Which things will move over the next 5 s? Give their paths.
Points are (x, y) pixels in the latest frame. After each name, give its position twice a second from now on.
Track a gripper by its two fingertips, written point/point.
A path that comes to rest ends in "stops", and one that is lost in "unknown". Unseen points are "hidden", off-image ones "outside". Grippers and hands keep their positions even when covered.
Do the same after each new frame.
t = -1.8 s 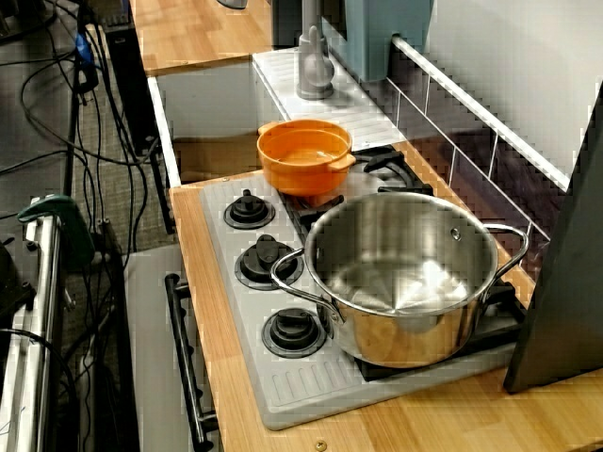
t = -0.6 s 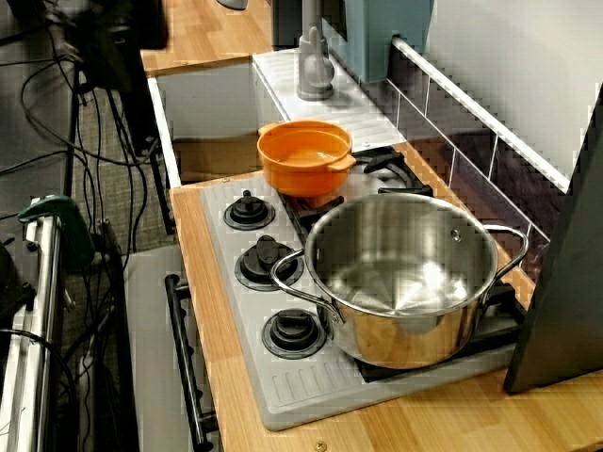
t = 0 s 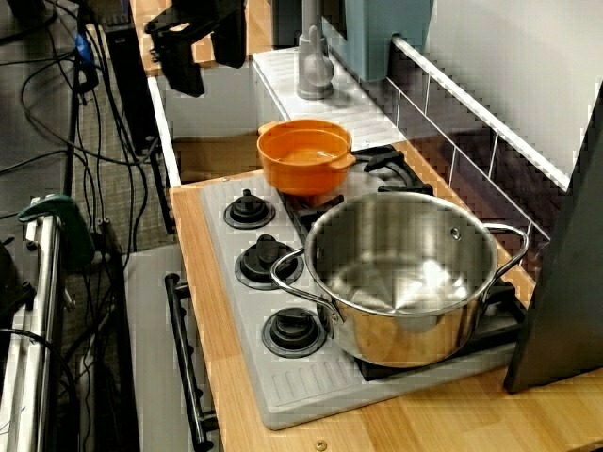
black robot gripper: (193, 94)/(232, 66) (230, 114)/(264, 86) (233, 118)/(267, 89) (268, 126)/(305, 99) (282, 137)/(326, 114) (266, 147)/(312, 126) (250, 156)/(298, 139) (256, 176)/(302, 158) (264, 186)/(308, 166) (273, 193)/(311, 171) (276, 191)/(305, 171)

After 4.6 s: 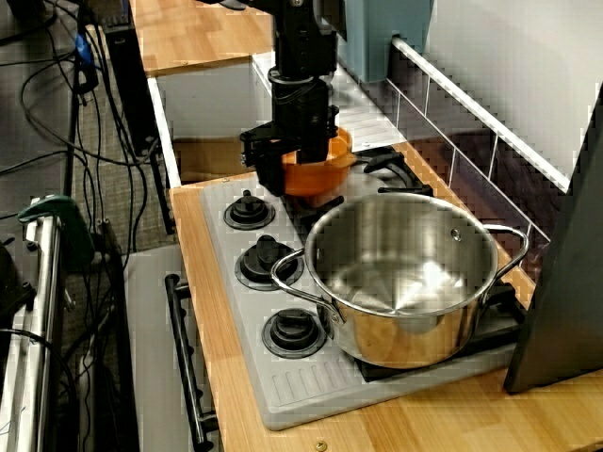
small orange pot: (305, 157) (311, 157) (316, 157) (321, 152) (323, 153) (326, 153) (325, 146) (323, 127) (322, 115) (323, 110) (331, 120)
black robot gripper: (276, 195)/(312, 172) (276, 190)/(304, 171) (275, 185)/(295, 169) (274, 178)/(291, 164) (272, 178)/(290, 165) (272, 175)/(289, 163) (269, 165)/(287, 155) (269, 148)/(286, 137) (267, 137)/(285, 126) (267, 131)/(285, 121) (276, 139)/(295, 129)

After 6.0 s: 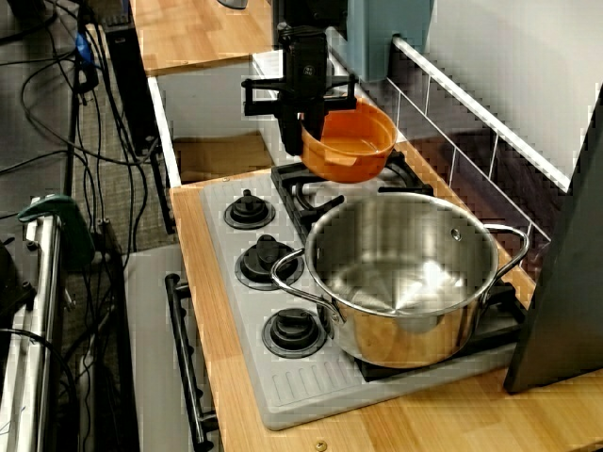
small orange pot: (348, 140) (346, 147) (345, 154) (342, 161) (337, 161) stops
black robot gripper: (294, 154)/(313, 146) (294, 161)/(313, 152) (293, 168)/(313, 158) (292, 171)/(316, 159) (271, 169)/(311, 161) (257, 167)/(302, 161) (269, 139)/(314, 132) (290, 122)/(333, 106) (301, 123)/(344, 103) (321, 135)/(362, 113) (342, 146)/(382, 124)

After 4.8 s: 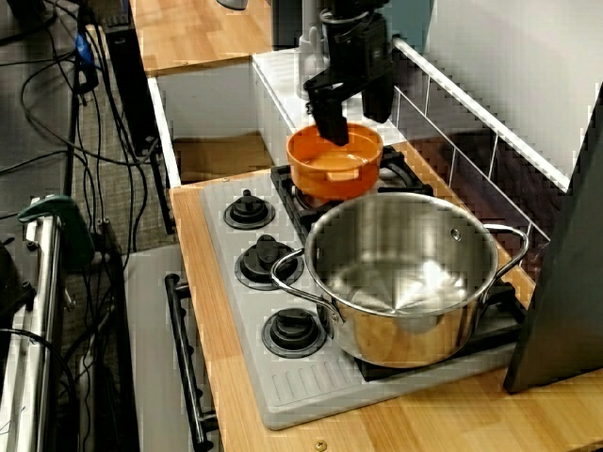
small orange pot: (335, 160) (335, 160) (334, 161) (333, 162) (334, 165) (336, 171) (330, 172) (315, 173) (307, 174) (311, 174) (317, 173)
black robot gripper: (337, 144)/(378, 121) (348, 150)/(387, 128) (351, 154)/(390, 135) (355, 159)/(393, 141) (361, 156)/(389, 142) (368, 153)/(381, 145) (360, 153)/(371, 145) (337, 151)/(348, 143) (324, 150)/(333, 142) (325, 147)/(333, 138) (328, 141)/(335, 131)

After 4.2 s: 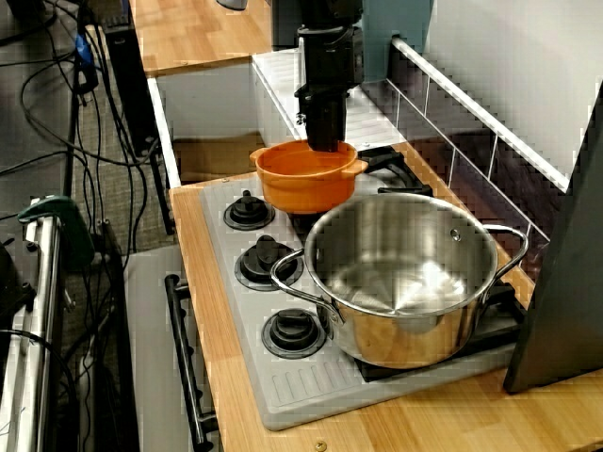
small orange pot: (308, 175) (313, 174) (319, 172) (324, 171) stops
black robot gripper: (323, 151)/(332, 142) (326, 145)/(334, 135) (329, 139)/(336, 128) (332, 133)/(339, 121) (325, 137)/(337, 121) (316, 143)/(334, 123) (312, 147)/(332, 124) (317, 146)/(334, 125) (320, 149)/(334, 127) (325, 153)/(336, 132) (328, 157)/(336, 136)

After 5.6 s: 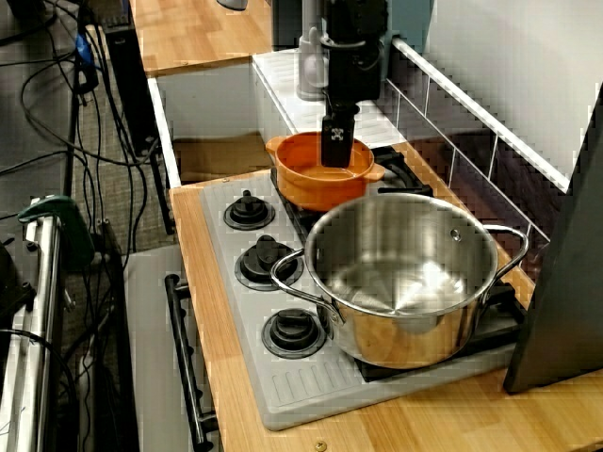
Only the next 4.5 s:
small orange pot: (324, 170) (325, 171) (329, 174) (308, 169) (292, 154) (290, 153) (294, 144) (300, 131) (297, 125) (296, 131)
black robot gripper: (334, 167)/(341, 143) (337, 162)/(342, 143) (335, 158)/(339, 149) (317, 152)/(322, 143) (303, 137)/(311, 128) (304, 135)/(312, 126) (311, 125)/(321, 115) (322, 112)/(333, 103) (327, 110)/(340, 103) (329, 119)/(344, 111)

